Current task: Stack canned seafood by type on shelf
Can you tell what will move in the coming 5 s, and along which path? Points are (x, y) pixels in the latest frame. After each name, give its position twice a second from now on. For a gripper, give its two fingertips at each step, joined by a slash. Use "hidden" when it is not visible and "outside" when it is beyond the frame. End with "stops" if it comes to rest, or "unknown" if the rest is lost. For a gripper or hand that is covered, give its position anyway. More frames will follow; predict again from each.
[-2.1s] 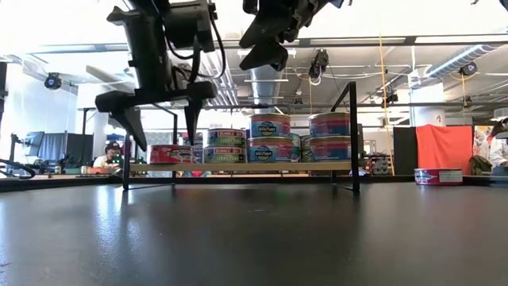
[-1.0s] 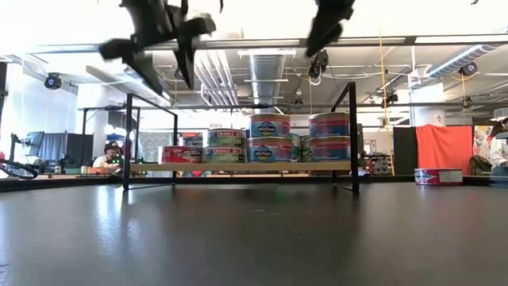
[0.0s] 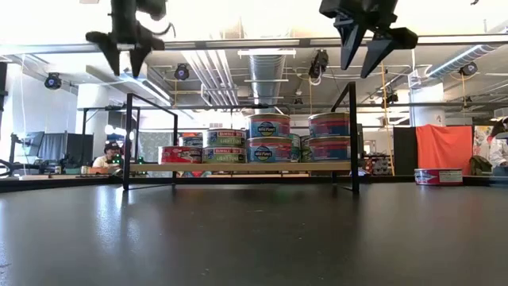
red albacore tuna can: (438, 177) (438, 177) (438, 177) (438, 177) (438, 177) (438, 177) (446, 178) (462, 180) (457, 182) (399, 185) (384, 186)
red tuna can: (180, 155) (180, 155) (195, 154) stops
wooden shelf with black frame: (240, 151) (240, 151) (258, 151) stops
left gripper: (118, 76)/(135, 78) (114, 128)/(124, 130) (133, 124)/(139, 122) (132, 79)/(141, 77) (146, 46)/(157, 34) (147, 44)/(160, 32) outside outside outside outside (151, 32)/(156, 29)
right gripper: (343, 69)/(363, 77) (360, 61)/(377, 70) (376, 71)/(395, 75) (409, 87)/(434, 87) (424, 127)/(441, 134) (433, 157)/(442, 161) (449, 169)/(454, 170) (469, 169)/(475, 171) (469, 170)/(476, 171) (385, 106)/(391, 108) (418, 106)/(423, 110)

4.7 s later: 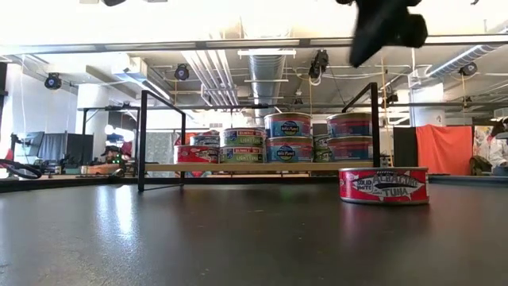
red albacore tuna can: (384, 186) (384, 186) (384, 186) (384, 186) (384, 186) (380, 186) (371, 186) stops
left gripper: outside (151, 32)/(156, 29) (127, 46)/(134, 43) (137, 53)/(144, 49) (143, 50)/(149, 46) (135, 67)/(142, 64) (119, 93)/(127, 88) (109, 108)/(116, 103) (105, 114)/(112, 110) (112, 122)/(120, 119) (137, 150)/(146, 144)
right gripper: (351, 64)/(356, 67) (462, 135)/(468, 138) (471, 174)/(478, 176) (454, 170)/(462, 172) (470, 162)/(480, 164) (472, 166)/(482, 169) (423, 148)/(431, 151) (427, 150)/(436, 152) (439, 140)/(447, 141) (431, 121)/(438, 123) (415, 139)/(421, 142)

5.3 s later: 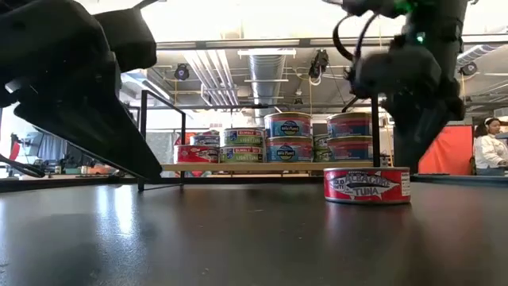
red albacore tuna can: (367, 186) (344, 187) (340, 187) (287, 188) (247, 189) (230, 190) (222, 190) stops
left gripper: (155, 180)/(162, 170) (161, 182)/(169, 173) (148, 177)/(165, 170) (144, 176)/(163, 170) (171, 165)/(190, 153) (177, 152)/(188, 145) (160, 108)/(158, 129) outside outside (77, 186)/(97, 174) (101, 192)/(131, 184)
right gripper: (399, 173)/(407, 176) (412, 153)/(417, 156) (400, 176)/(406, 180) (392, 161)/(397, 164) (294, 174)/(298, 180) (342, 170)/(347, 175) (368, 165)/(382, 170) (376, 141)/(419, 140) (351, 126)/(393, 123) (292, 156)/(300, 161) (276, 180)/(282, 190)

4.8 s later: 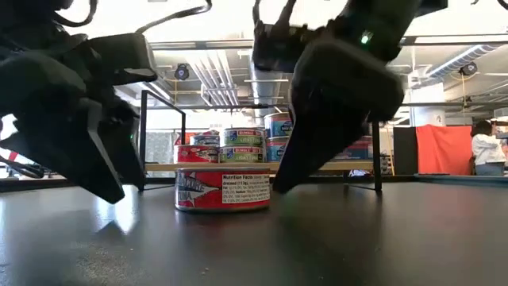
red albacore tuna can: (222, 190) (217, 189) (212, 189) (212, 189) (198, 190) (205, 191) (205, 191) (205, 191) (212, 190) (220, 190) (228, 190)
left gripper: (118, 201)/(143, 186) (75, 178)/(114, 180) (32, 155)/(86, 174) (97, 202)/(118, 189) (150, 214)/(164, 188) (86, 207)/(133, 199) (116, 197)/(136, 186) (154, 218)/(157, 195) (196, 214)/(186, 195) (231, 211)/(203, 196) (251, 209)/(203, 196)
right gripper: (274, 187)/(280, 193) (279, 171)/(286, 185) (283, 155)/(291, 176) (274, 171)/(277, 195) (249, 175)/(255, 190) (262, 165)/(267, 186) (284, 180)/(306, 199) (264, 188)/(278, 210) (252, 183)/(264, 205) (246, 180)/(260, 202) (249, 180)/(268, 204)

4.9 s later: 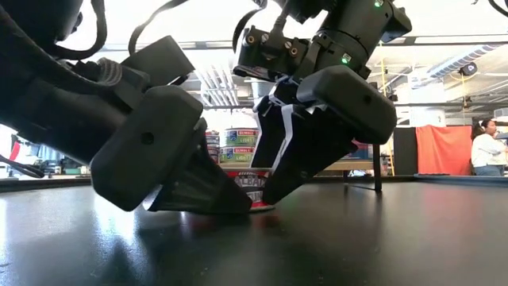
red albacore tuna can: (228, 190) (227, 190) (185, 163) (177, 108) (185, 96) (182, 92) (179, 99) (176, 99) (177, 103) (181, 116) (185, 128)
left gripper: (250, 209)/(203, 196) (255, 208)/(202, 196) (213, 172)/(149, 166) (199, 113)/(147, 117) (208, 100)/(161, 106) (204, 94)/(159, 99) (201, 102)/(157, 106) (198, 101)/(154, 107) (198, 106)/(155, 111) (201, 119)/(159, 122) (203, 133)/(164, 133)
right gripper: (249, 180)/(268, 203) (249, 180)/(268, 205) (256, 146)/(271, 156) (255, 67)/(260, 87) (232, 1)/(239, 29) (231, 17)/(234, 33) (222, 52)/(226, 64) (217, 63)/(221, 71) (210, 63)/(213, 70) (207, 85)/(212, 92) (205, 108)/(210, 114)

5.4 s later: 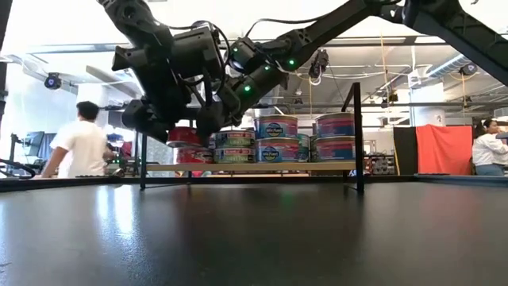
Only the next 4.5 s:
left gripper: (206, 144)/(167, 142) (207, 145)/(169, 143) (203, 146)/(164, 142) (200, 146)/(160, 141) (198, 144)/(159, 139) (198, 143)/(159, 137) (199, 143)/(160, 136) stops
right gripper: (202, 126)/(209, 132) (204, 127)/(210, 133) (203, 127)/(209, 133) (207, 131)/(216, 135) (201, 126)/(210, 131) (193, 119)/(203, 125) (190, 117)/(199, 123) stops

